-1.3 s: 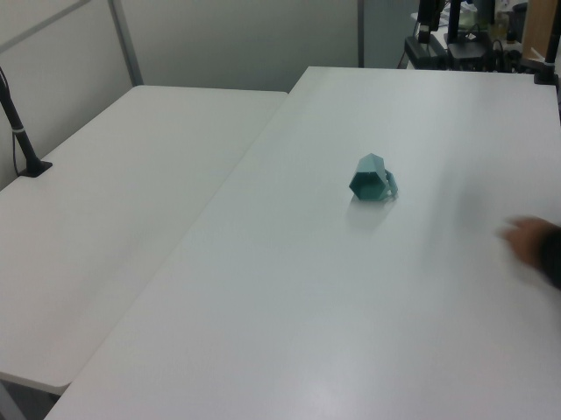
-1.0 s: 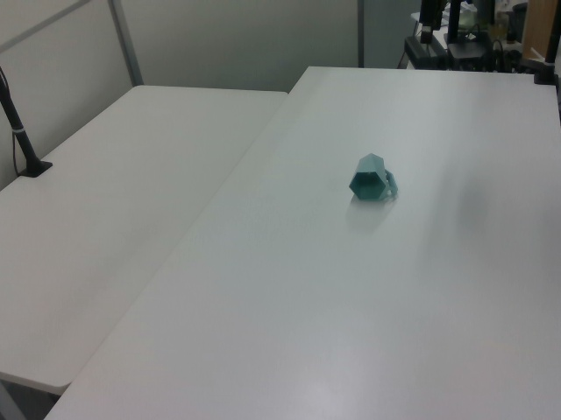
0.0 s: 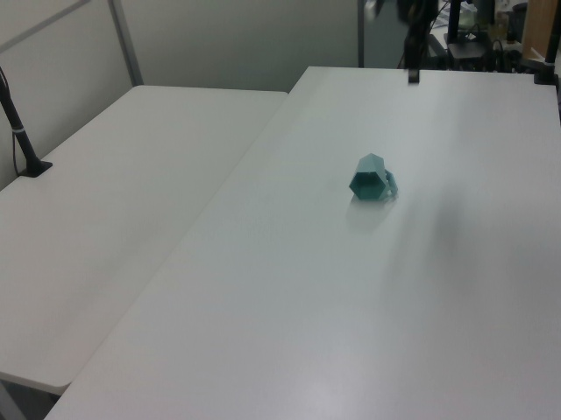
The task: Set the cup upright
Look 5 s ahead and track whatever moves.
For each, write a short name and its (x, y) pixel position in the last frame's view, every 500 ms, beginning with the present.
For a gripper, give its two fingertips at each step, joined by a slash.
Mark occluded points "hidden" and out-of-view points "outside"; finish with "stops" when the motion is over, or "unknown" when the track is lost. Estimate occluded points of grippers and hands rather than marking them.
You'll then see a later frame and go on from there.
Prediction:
teal hexagonal cup: (372, 178) (372, 178) (372, 178) (372, 178) (372, 178) (372, 178) (367, 177) (363, 169) (377, 167) (388, 176) (382, 184)
gripper: (423, 55)/(415, 77) (384, 107)/(378, 143) (374, 138)/(368, 176) (378, 151)/(374, 189) (375, 153)/(371, 190) (372, 160)/(370, 181) (366, 159)/(366, 164) (365, 156)/(364, 160) (382, 135)/(381, 136) (399, 157)/(398, 158) (391, 167)/(390, 168)

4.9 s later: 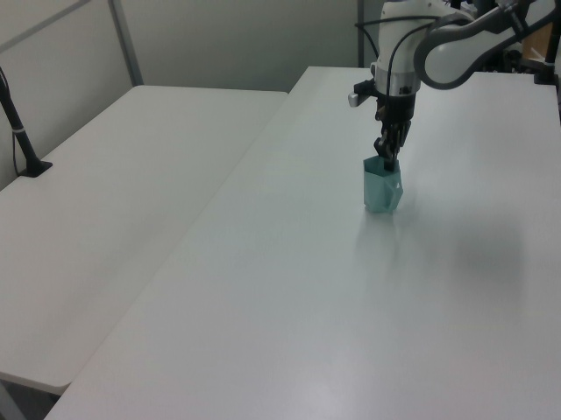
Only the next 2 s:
gripper: (390, 165)/(390, 166) (392, 166)/(389, 169) (400, 151)/(381, 166) (391, 111)/(370, 123) (436, 41)/(424, 50)

